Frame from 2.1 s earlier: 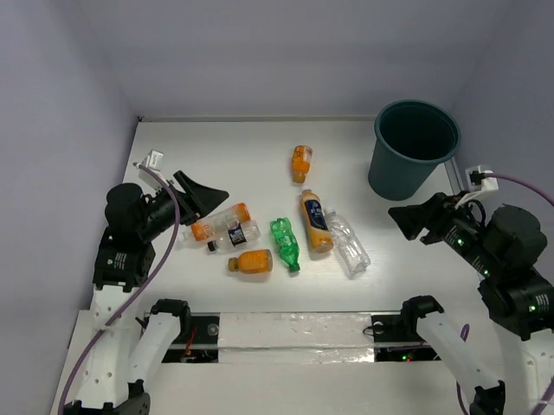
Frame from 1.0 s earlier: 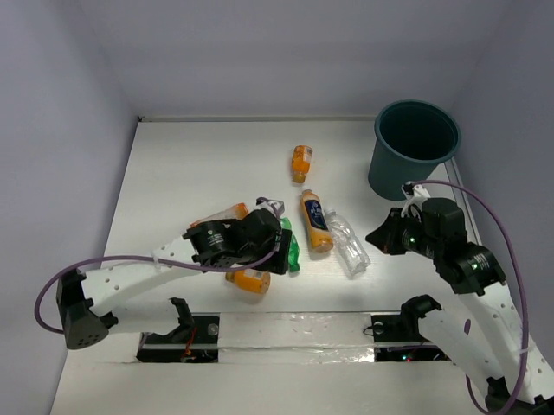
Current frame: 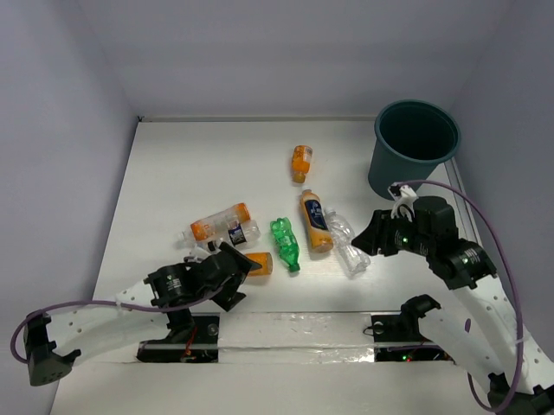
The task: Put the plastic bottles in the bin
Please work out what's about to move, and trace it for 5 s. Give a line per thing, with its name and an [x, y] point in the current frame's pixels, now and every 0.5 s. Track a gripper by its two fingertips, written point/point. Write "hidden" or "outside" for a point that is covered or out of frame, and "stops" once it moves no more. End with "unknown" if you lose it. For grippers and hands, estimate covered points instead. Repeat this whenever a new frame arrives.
short orange bottle with gold cap: [252, 265] [252, 260] [248, 261] [255, 265] [245, 245] [202, 202] [193, 187] [229, 179] [297, 167] [353, 122] [395, 105]
green bottle: [286, 243] [286, 243] [286, 243] [286, 243] [286, 243] [286, 243] [282, 241] [342, 135] [442, 88] hidden hidden
left gripper: [261, 266]/[245, 296] [257, 248]/[246, 280] [259, 247]/[248, 277] [267, 255]/[251, 282] [263, 236]/[242, 262] [223, 201]/[206, 227] [215, 190]/[203, 217] [250, 186]/[237, 211] [315, 179]/[306, 199] [370, 137]/[362, 159] [411, 115]/[403, 137]
right gripper: [351, 243]/[370, 255] [350, 245]/[370, 257] [350, 248]/[372, 260] [332, 239]/[354, 247] [287, 227]/[313, 228] [269, 231]/[295, 225] [264, 230]/[290, 224] [332, 116]/[355, 131] [439, 75]/[457, 96] [434, 108]/[448, 123] [429, 178]/[431, 180]

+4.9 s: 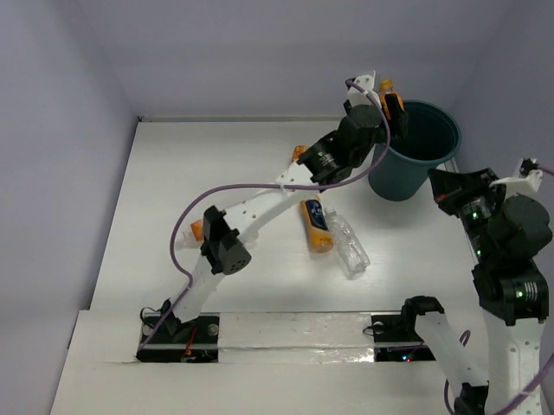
short orange bottle with gold cap: [391, 103] [408, 116] hidden hidden hidden hidden hidden hidden hidden hidden hidden
tall orange bottle with blue label: [316, 220] [316, 220] [316, 220] [316, 220] [316, 220] [295, 220] [290, 220] [291, 213] [316, 174] [355, 119] [390, 106]
large clear bottle: [347, 242] [347, 242] [347, 242] [347, 242] [347, 242] [340, 242] [344, 237] [416, 124] [435, 107] [419, 145] [415, 156]
left gripper: [407, 115]/[399, 136] [429, 117]/[418, 140] [408, 124]/[396, 150] [318, 171]/[307, 190] [302, 213]/[281, 221] [311, 214]/[285, 217] [304, 219]/[280, 220] [302, 213]/[282, 217] [326, 177]/[309, 188] [365, 121]/[350, 137] [401, 99]/[385, 122]
right gripper: [428, 169]/[430, 172] [431, 212]/[432, 214] [415, 217]/[416, 219] [373, 222]/[379, 226] [336, 224]/[363, 229] [323, 226]/[349, 229] [327, 221]/[350, 223] [409, 110]/[428, 125] [436, 75]/[453, 94] [446, 103]/[457, 116] [456, 145]/[457, 148]

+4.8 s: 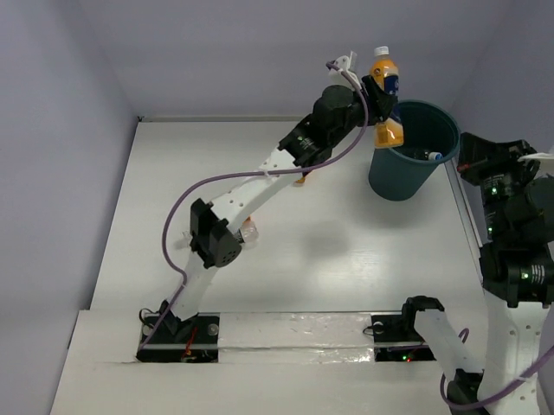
tall orange bottle with blue label: [386, 99] [396, 116] [411, 138] [416, 137] [413, 130] [412, 128] stops
small orange bottle with white-patched label: [300, 166] [301, 164] [301, 163] [301, 163] [301, 163] [297, 165] [333, 120] [372, 103] [399, 116] [406, 153] [406, 155]
left gripper: [396, 99]/[382, 118] [407, 98]/[389, 128] [412, 102]/[393, 138] [321, 125]/[300, 135] [311, 153]/[285, 153] [310, 164]/[285, 163] [349, 114]/[328, 125] [387, 93]/[369, 113] [409, 106]/[392, 128] [418, 100]/[396, 137] [298, 126]/[287, 152]
right gripper: [463, 132]/[464, 136] [445, 164]/[446, 167] [430, 182]/[430, 185] [411, 194]/[412, 197] [400, 201]/[401, 203] [395, 201]/[403, 216] [400, 199]/[411, 221] [407, 197]/[419, 224] [413, 198]/[428, 229] [407, 199]/[425, 230] [332, 213]/[348, 230]

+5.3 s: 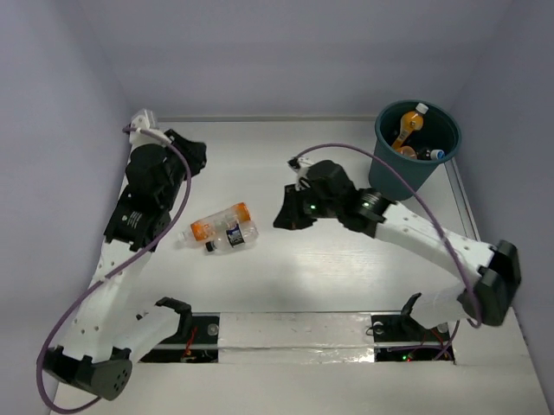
clear bottle with black cap and dark label: [233, 237] [233, 237] [233, 238] [232, 238] [227, 243] [268, 226] [419, 121] [428, 134] [425, 131] stops
left gripper: [205, 146]/[203, 164] [212, 201]/[195, 218] [216, 202]/[194, 222] [219, 205]/[195, 224] [221, 209]/[194, 224] [224, 206]/[197, 218] [230, 208]/[203, 220] [230, 215]/[210, 228] [226, 187]/[215, 207] [229, 189]/[215, 215] [241, 205]/[224, 232]
right gripper: [274, 225]/[289, 229] [244, 226]/[269, 237] [238, 227]/[255, 248] [235, 230]/[249, 251] [234, 231]/[245, 250] [271, 212]/[289, 230] [418, 107]/[422, 134] [402, 117]/[422, 145] [308, 180]/[322, 194] [229, 233]/[254, 250] [220, 224]/[234, 247]

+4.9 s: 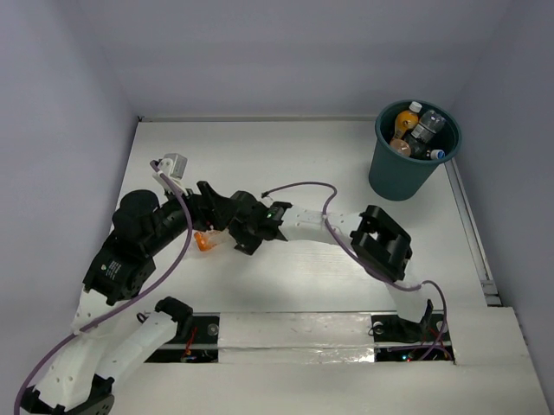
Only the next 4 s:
clear bottle with orange label: [219, 232] [222, 232] [244, 229] [407, 149] [474, 130] [467, 122] [435, 143] stops
left gripper: [240, 203]/[222, 230] [245, 210]/[227, 237] [245, 201]/[227, 231] [246, 200]/[225, 232] [244, 207]/[221, 241] [246, 207]/[222, 240] [254, 203]/[233, 233] [248, 199]/[230, 230] [234, 188]/[217, 226]
right gripper: [221, 224]/[235, 248] [221, 225]/[232, 245] [241, 216]/[256, 232] [393, 142]/[404, 165] [456, 117]/[475, 141] [450, 112]/[469, 134] [423, 126]/[450, 144] [446, 104]/[462, 132] [480, 135]/[484, 135]

